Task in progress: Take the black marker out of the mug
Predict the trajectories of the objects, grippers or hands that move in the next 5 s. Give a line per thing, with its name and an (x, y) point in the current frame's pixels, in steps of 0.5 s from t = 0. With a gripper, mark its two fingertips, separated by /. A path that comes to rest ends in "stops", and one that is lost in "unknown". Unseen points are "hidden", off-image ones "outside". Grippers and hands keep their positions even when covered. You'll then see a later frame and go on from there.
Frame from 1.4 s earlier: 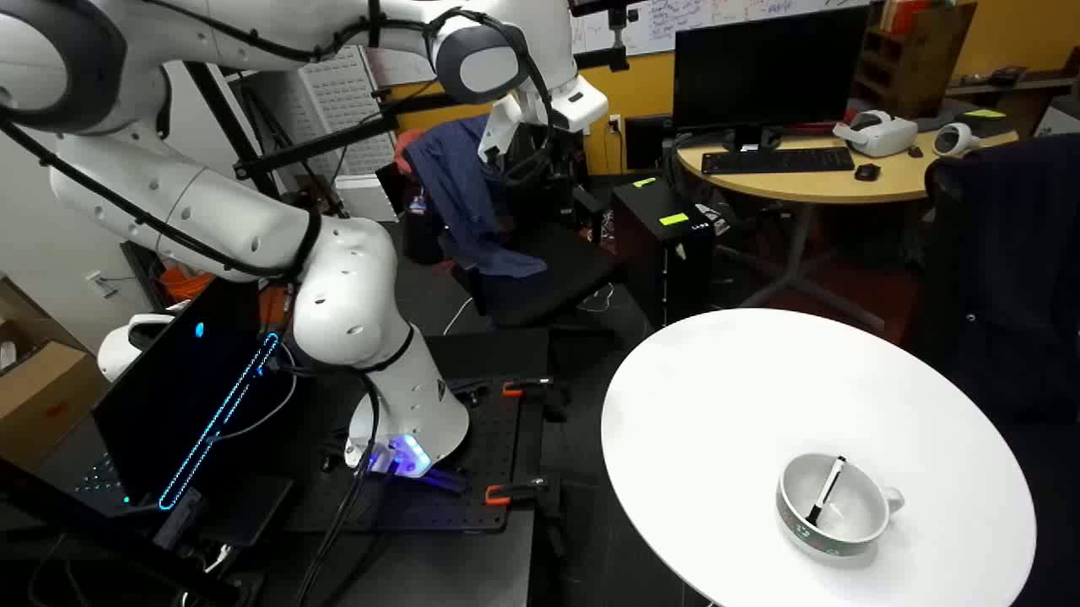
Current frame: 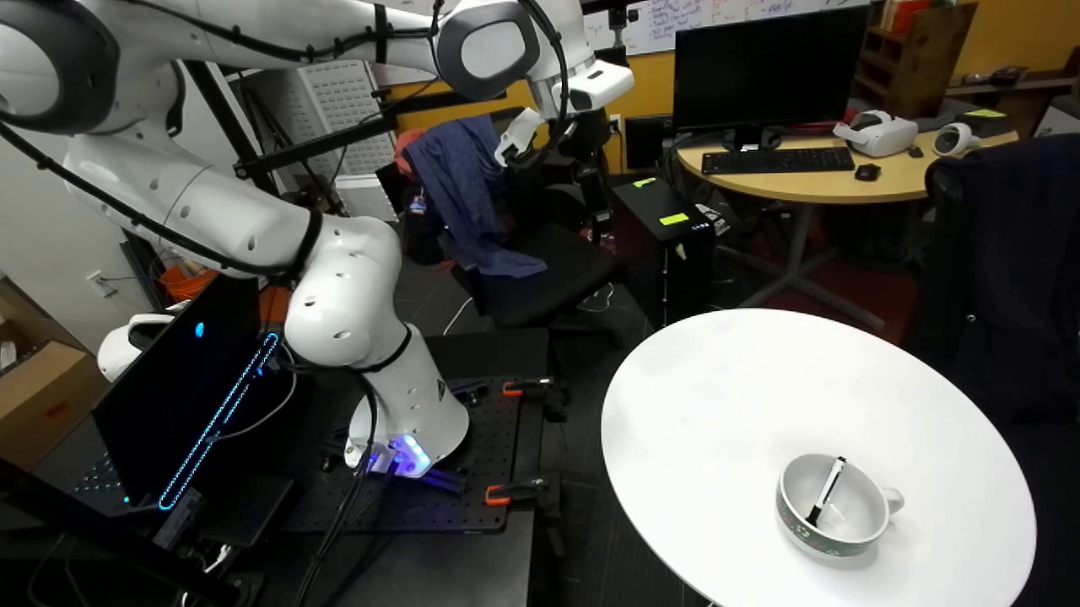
gripper: (612, 229)/(610, 203) (661, 248)/(653, 221) (706, 294)/(698, 259) (726, 373)/(704, 327) (764, 429)/(722, 372) (774, 430)/(729, 374) (751, 421)/(708, 368) (755, 436)/(703, 384) (783, 450)/(729, 394) (806, 476)/(745, 420) (842, 495)/(775, 438)

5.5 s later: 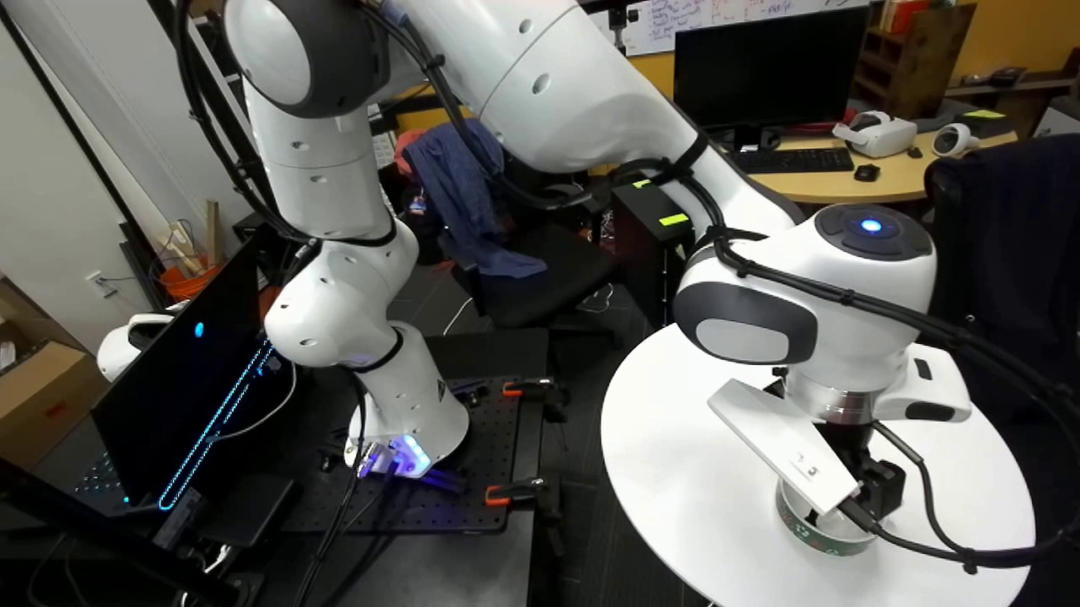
black marker: (825, 491) (825, 491) (825, 491) (825, 491) (825, 491) (825, 491) (826, 491) (828, 495) (832, 497) (842, 496) (865, 467)
gripper: (852, 509)/(786, 451) (850, 507)/(784, 450) (850, 501)/(785, 446) (861, 512)/(799, 459) (860, 516)/(806, 468) (862, 512)/(809, 466) (862, 509)/(816, 470) (845, 496)/(835, 487) (846, 496)/(838, 489) (862, 487)/(854, 480) (894, 454)/(884, 448)

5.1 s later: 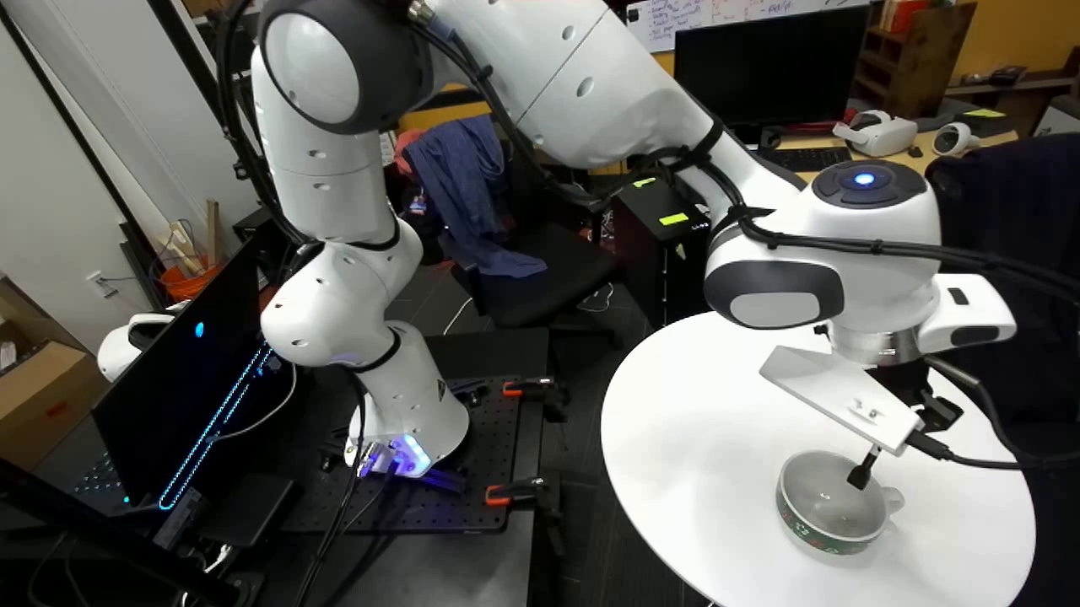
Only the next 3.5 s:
black marker: (872, 455) (843, 376) (781, 344) (764, 336) (747, 346) (741, 354) stops
gripper: (895, 435)/(885, 430) (861, 357)/(852, 354) (798, 331)/(791, 328) (772, 321)/(766, 318) (788, 328)/(763, 311) (812, 330)/(767, 301) (841, 311)/(795, 283) (874, 318)/(829, 289)

